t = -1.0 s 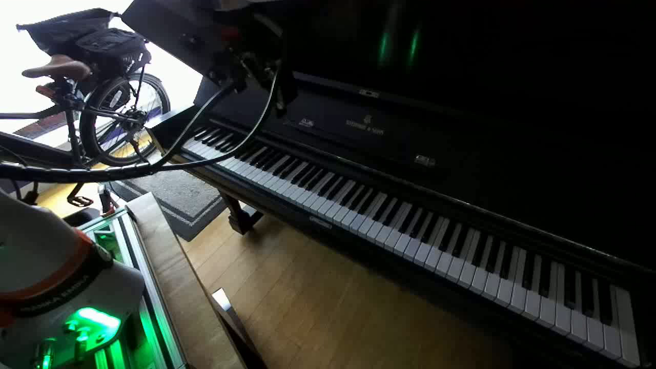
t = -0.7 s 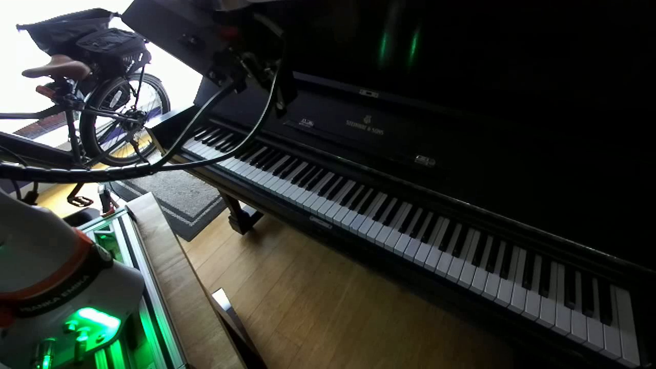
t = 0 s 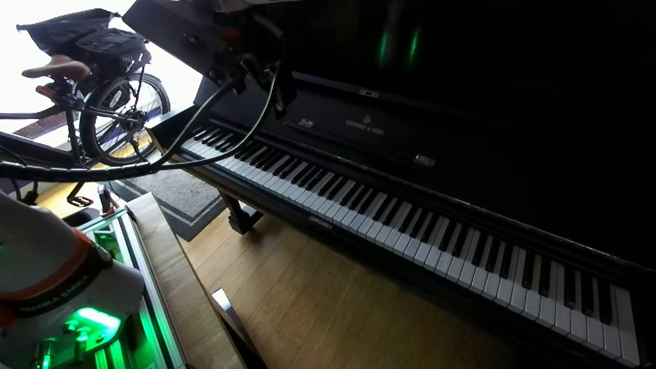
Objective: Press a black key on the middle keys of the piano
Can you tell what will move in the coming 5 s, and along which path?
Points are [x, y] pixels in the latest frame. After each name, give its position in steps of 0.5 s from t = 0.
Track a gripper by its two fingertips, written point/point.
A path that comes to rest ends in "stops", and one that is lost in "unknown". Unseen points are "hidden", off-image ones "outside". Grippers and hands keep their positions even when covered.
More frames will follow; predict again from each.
gripper: [280, 115]/[242, 92] [306, 144]/[274, 123] [344, 157]/[313, 140] [353, 168]/[323, 151] [353, 166]/[323, 149] [346, 170]/[317, 154] [346, 188]/[319, 173] [348, 194]/[321, 179] [347, 193]/[322, 179] [340, 194]/[331, 189] [341, 194]/[341, 194]

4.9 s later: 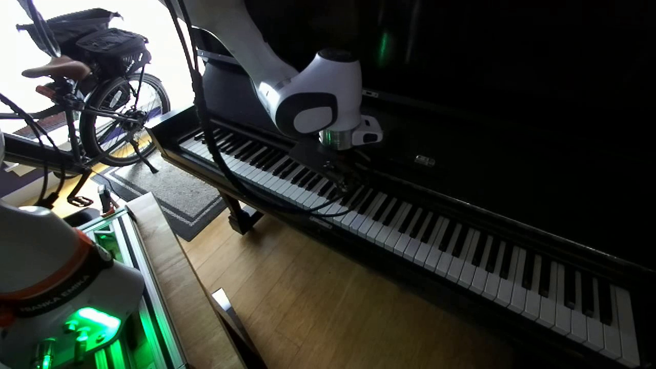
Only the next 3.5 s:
gripper: [340, 194]/[340, 194] [343, 196]/[343, 196] [344, 198]/[344, 197] [344, 198]/[344, 198] [345, 196]/[345, 196] [354, 180]/[344, 176] [361, 161]/[333, 153] [356, 152]/[323, 142]

